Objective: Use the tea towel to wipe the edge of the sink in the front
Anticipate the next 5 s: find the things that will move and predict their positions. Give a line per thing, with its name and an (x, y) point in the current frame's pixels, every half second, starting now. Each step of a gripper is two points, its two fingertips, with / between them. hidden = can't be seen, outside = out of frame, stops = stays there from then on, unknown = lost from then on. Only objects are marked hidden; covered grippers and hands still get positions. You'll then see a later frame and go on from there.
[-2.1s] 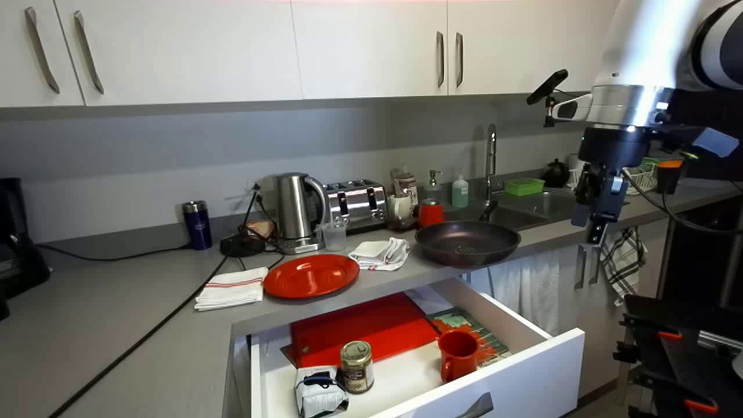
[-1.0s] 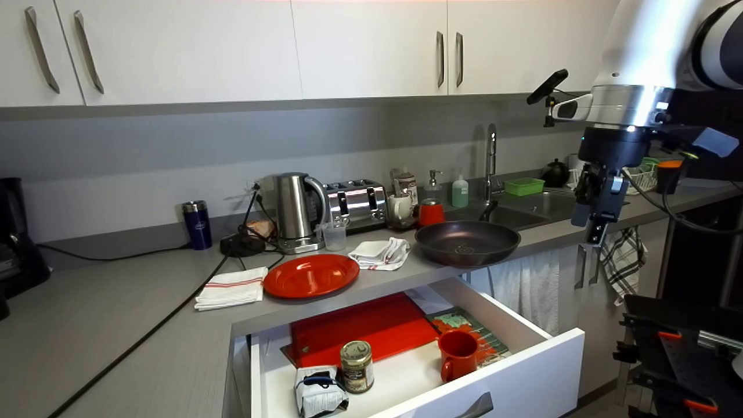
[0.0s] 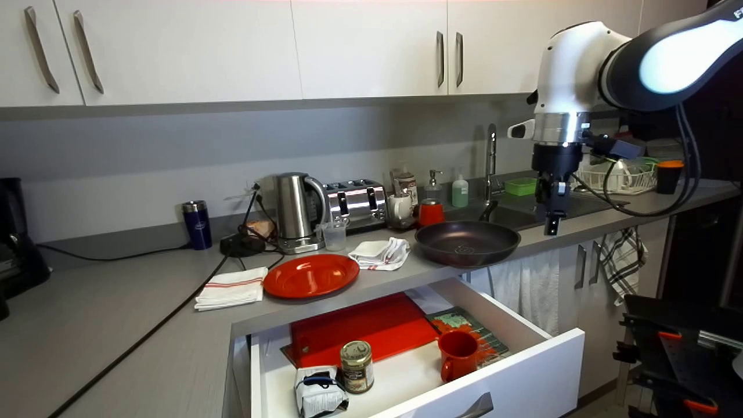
gripper: (538, 220)/(547, 236) (509, 214)/(523, 220) (500, 224)/(513, 227) (492, 212)/(503, 216) (478, 201)/(489, 199) (459, 206)/(465, 205) (434, 205)/(433, 208) (431, 218)/(427, 224) (428, 223)/(424, 229) (425, 225)/(421, 233) (410, 226)/(406, 239)

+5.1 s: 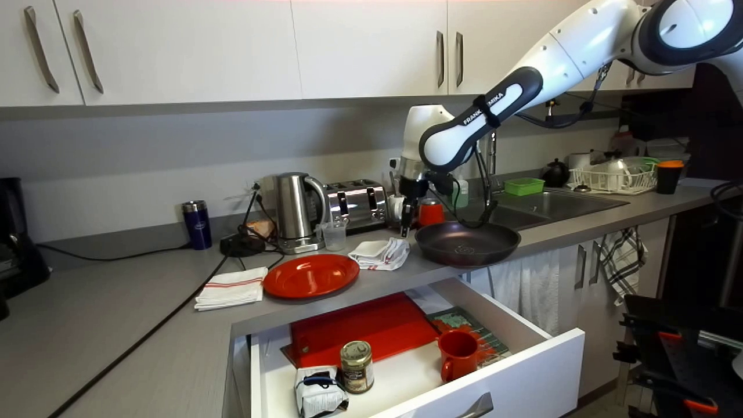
white tea towel with red stripes: (380, 254) (380, 254) (380, 254) (380, 254) (380, 255) (381, 255) (380, 255) (379, 254) (378, 249) (371, 228) (374, 206)
gripper: (408, 225)/(404, 238) (401, 228)/(397, 242) (397, 234)/(392, 246) (397, 238)/(393, 250) (400, 252)/(398, 265) (400, 253)/(398, 265) (397, 257)/(396, 261) (396, 256)/(396, 258) (388, 241)/(388, 242) (376, 203)/(375, 205) (379, 177)/(379, 178)

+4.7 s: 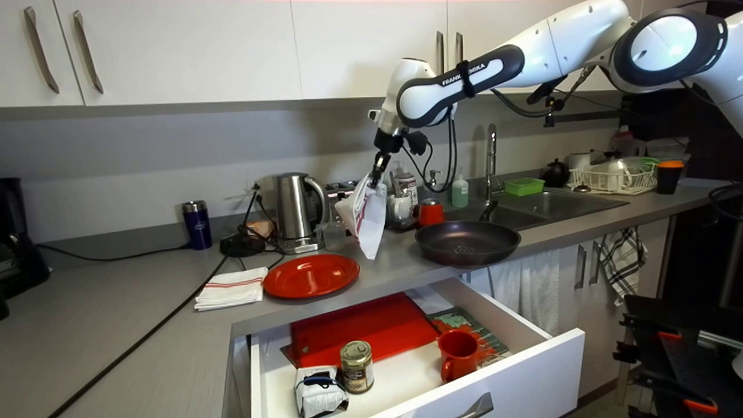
white tea towel with red stripes: (365, 214) (382, 198) (409, 190) (446, 198) (475, 208) (492, 208) (510, 211) (528, 214) (538, 217) (528, 220) (521, 224)
gripper: (374, 188)/(373, 189) (390, 174)/(389, 174) (418, 165)/(416, 165) (455, 172)/(453, 172) (483, 184)/(481, 184) (503, 185)/(501, 185) (527, 190)/(525, 190) (547, 197)/(545, 196) (561, 195)/(558, 195) (540, 204)/(537, 204) (529, 213)/(526, 213)

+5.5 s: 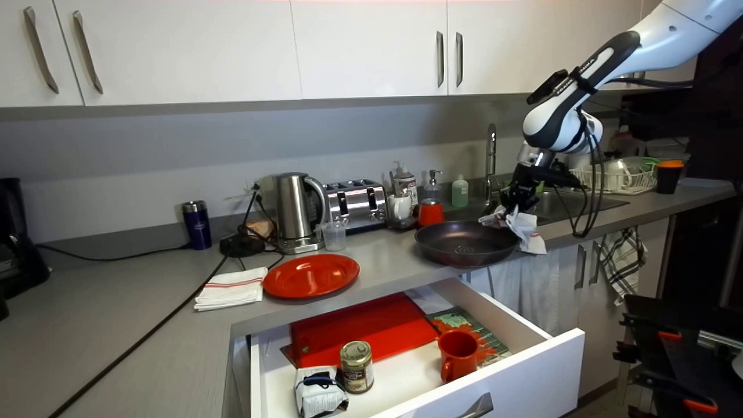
white tea towel with red stripes: (514, 228) (512, 228) (512, 228) (513, 228) (512, 228) (520, 231) (524, 231) (527, 227) (541, 222) (562, 218) (558, 219)
gripper: (509, 223)/(506, 223) (499, 223)/(497, 223) (500, 224)/(497, 223) (501, 223)/(498, 223) (507, 222)/(505, 221) (517, 230)/(515, 230) (518, 237)/(516, 237) (522, 232)/(519, 232) (539, 227)/(536, 227) (566, 222)/(563, 222) (560, 223)/(557, 222)

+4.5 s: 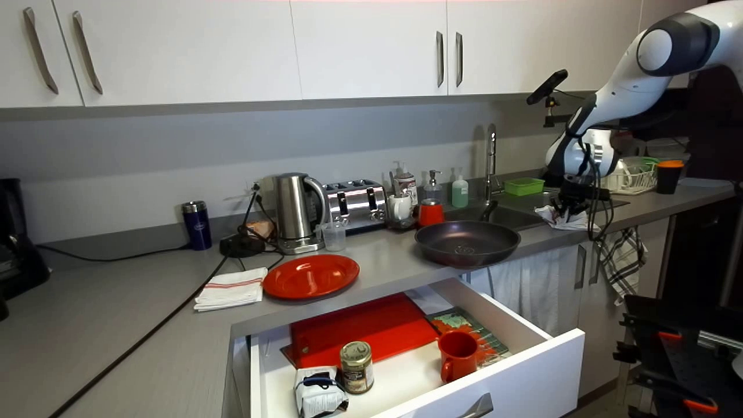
white tea towel with red stripes: (562, 218) (559, 219) (539, 228) (536, 234) (547, 232) (565, 225) (559, 228) (546, 234) (533, 239) (541, 235) (561, 229)
gripper: (564, 222)/(562, 222) (561, 222)/(559, 222) (537, 231)/(534, 231) (530, 238)/(528, 238) (548, 232)/(546, 232) (569, 226)/(566, 226) (560, 226)/(557, 225) (536, 233)/(533, 233) (526, 239)/(524, 239) (539, 235)/(536, 235) (563, 227)/(561, 227)

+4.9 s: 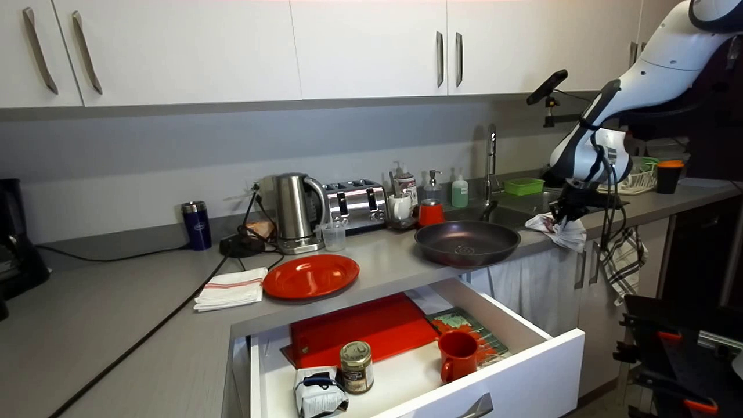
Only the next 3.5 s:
gripper: (558, 229)/(556, 228) (569, 223)/(566, 223) (566, 217)/(564, 217) (568, 221)/(559, 220) (576, 220)/(553, 217) (577, 217)/(552, 213) (570, 209)/(545, 205) (558, 208)/(534, 206)

